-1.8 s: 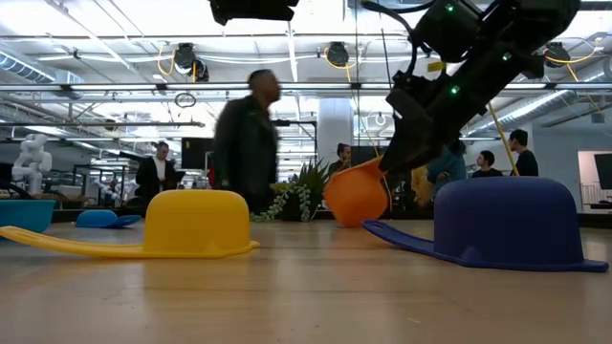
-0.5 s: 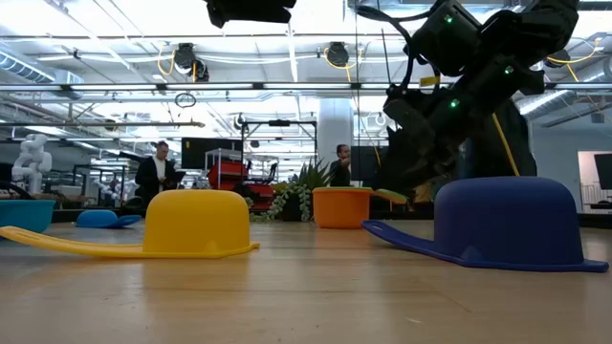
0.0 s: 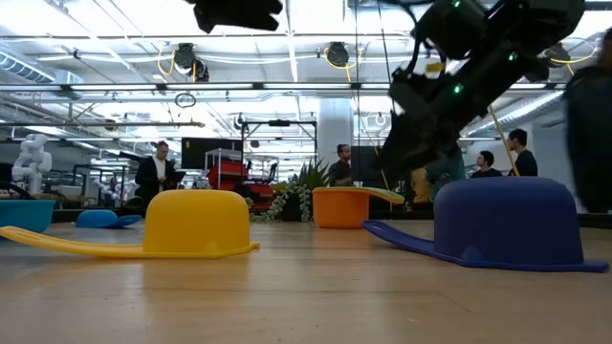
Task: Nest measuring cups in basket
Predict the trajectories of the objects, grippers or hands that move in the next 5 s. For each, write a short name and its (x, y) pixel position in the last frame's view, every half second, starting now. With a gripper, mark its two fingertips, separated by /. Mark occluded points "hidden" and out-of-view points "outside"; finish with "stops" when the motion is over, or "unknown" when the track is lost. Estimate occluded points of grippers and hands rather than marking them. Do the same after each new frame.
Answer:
dark purple measuring cup: (499, 227) (499, 227) (499, 227) (499, 227) (499, 227) (499, 227) (499, 227) (499, 227) (500, 227) (501, 227) (503, 204)
robot's left gripper: (276, 26)/(278, 10) (243, 17)/outside (240, 3)/outside (284, 42)/(275, 29) (340, 96)/(327, 106) (373, 117)/(357, 131) (382, 166)/(356, 191) (382, 179)/(351, 203) (382, 189)/(348, 211) (402, 216)/(367, 240) (382, 231)/(372, 237)
robot's right gripper: (376, 166)/(388, 172) (391, 116)/(394, 127) (408, 86)/(405, 104) (422, 66)/(420, 93) (424, 66)/(420, 90) (440, 93)/(429, 104) (442, 83)/(436, 89) (440, 61)/(435, 68) (445, 68)/(439, 74) stops

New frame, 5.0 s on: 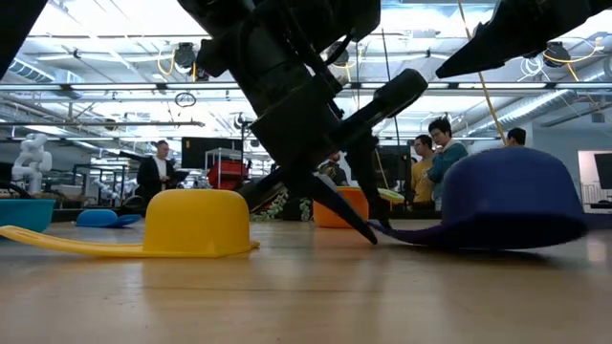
dark purple measuring cup: (503, 204) (529, 199) (488, 111) (424, 69) (361, 27) (323, 2) hidden hidden hidden hidden (371, 0)
robot's left gripper: (382, 231)/(372, 237) (395, 213)/(393, 214) (373, 130)/(373, 131) (312, 119)/(312, 119) (309, 41)/(309, 40) outside outside outside outside outside outside
robot's right gripper: (444, 67)/(438, 74) (441, 66)/(437, 72) (432, 62)/(438, 62) (432, 55)/(441, 54) (414, 35)/(423, 41) outside/(384, 15) outside outside outside outside outside

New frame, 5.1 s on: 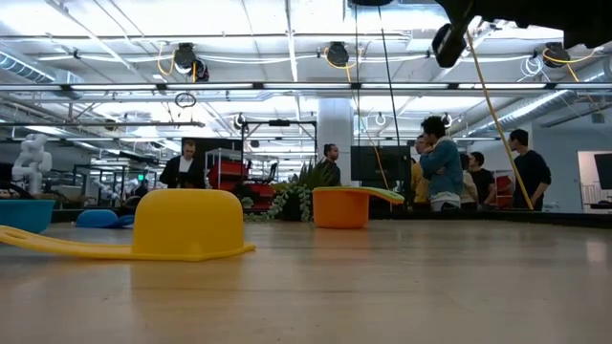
dark purple measuring cup: (371, 0) (378, 9) (382, 27) (405, 24) (422, 11) hidden (411, 0) (407, 2) (406, 2) (417, 5) (427, 8)

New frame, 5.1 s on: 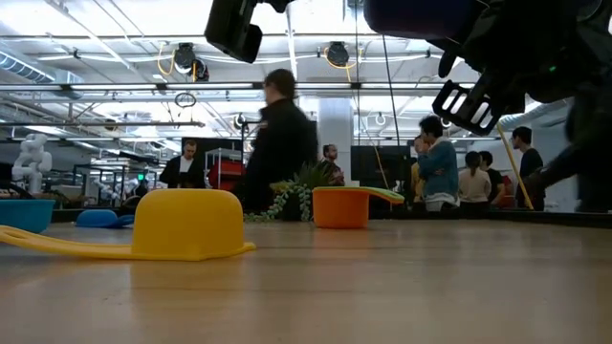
dark purple measuring cup: (427, 8) (429, 14) (428, 19) (421, 18) (402, 15) (340, 23) (317, 28) hidden hidden hidden hidden
robot's left gripper: outside outside outside outside outside outside (285, 7)/(285, 7) outside outside outside outside
robot's right gripper: outside outside outside/(453, 16) outside/(398, 17) outside/(381, 37) (412, 19)/(396, 52) (406, 49)/(397, 61) (418, 28)/(422, 20) (425, 4)/outside outside outside

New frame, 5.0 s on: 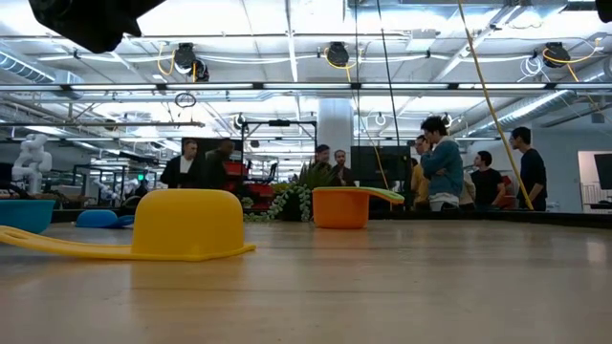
dark purple measuring cup: hidden hidden hidden hidden (345, 0) (339, 8) (350, 41) (349, 100) (346, 130) (350, 139) (355, 148)
robot's left gripper: outside outside outside outside outside (251, 1)/outside (247, 14)/outside (247, 24)/(253, 5) (246, 27)/(253, 9) stops
robot's right gripper: outside outside outside outside outside outside (400, 1)/(400, 1) (381, 66)/(381, 66) (381, 99)/(381, 99) (390, 112)/(390, 112) (391, 118)/(391, 118)

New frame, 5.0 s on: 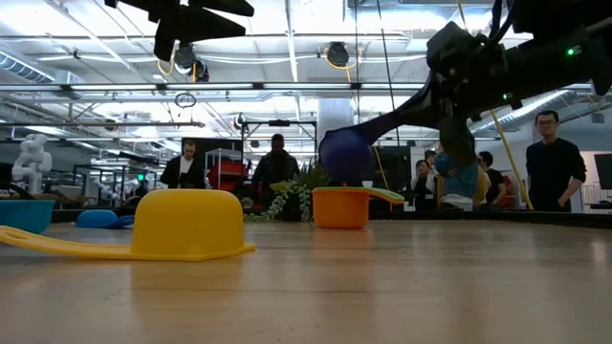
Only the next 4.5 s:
dark purple measuring cup: (355, 148) (353, 152) (350, 162) (348, 172) (348, 180) (349, 188) (349, 194) stops
robot's right gripper: (391, 118)/(391, 118) (388, 122)/(388, 122) (384, 135)/(384, 135) (385, 153)/(385, 150) (386, 164)/(385, 148) (383, 174)/(381, 156) (380, 178)/(376, 161) (389, 137)/(393, 125) (402, 187)/(403, 182) (392, 201)/(392, 199)

